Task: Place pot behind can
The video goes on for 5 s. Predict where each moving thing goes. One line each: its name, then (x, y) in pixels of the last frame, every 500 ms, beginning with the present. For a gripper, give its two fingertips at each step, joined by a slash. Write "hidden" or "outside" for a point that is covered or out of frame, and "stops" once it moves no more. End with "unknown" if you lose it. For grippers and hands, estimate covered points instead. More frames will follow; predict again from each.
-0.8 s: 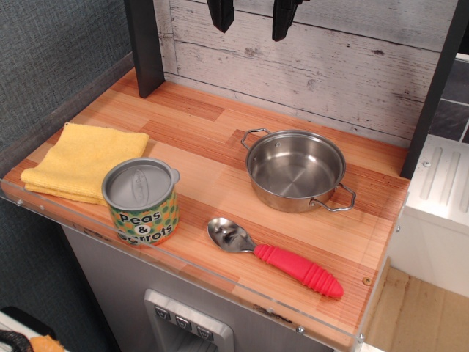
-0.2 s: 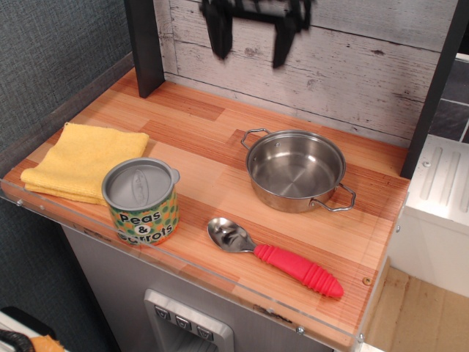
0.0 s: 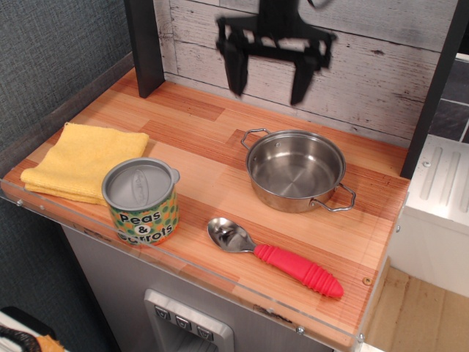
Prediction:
small steel pot: (296, 171) (296, 171) (296, 171) (297, 172) (293, 165) (272, 140) (232, 122) (222, 124) (212, 126) (203, 131) (203, 131)
black robot gripper: (237, 96)/(295, 105) (236, 153)/(292, 154) (236, 192)/(287, 188) (241, 201)/(277, 195) (244, 187)/(261, 181) (224, 158)/(237, 152) (189, 143)/(201, 136) (183, 146)/(194, 139) (177, 149)/(188, 142) (158, 132)/(189, 124) (158, 100)/(213, 93)

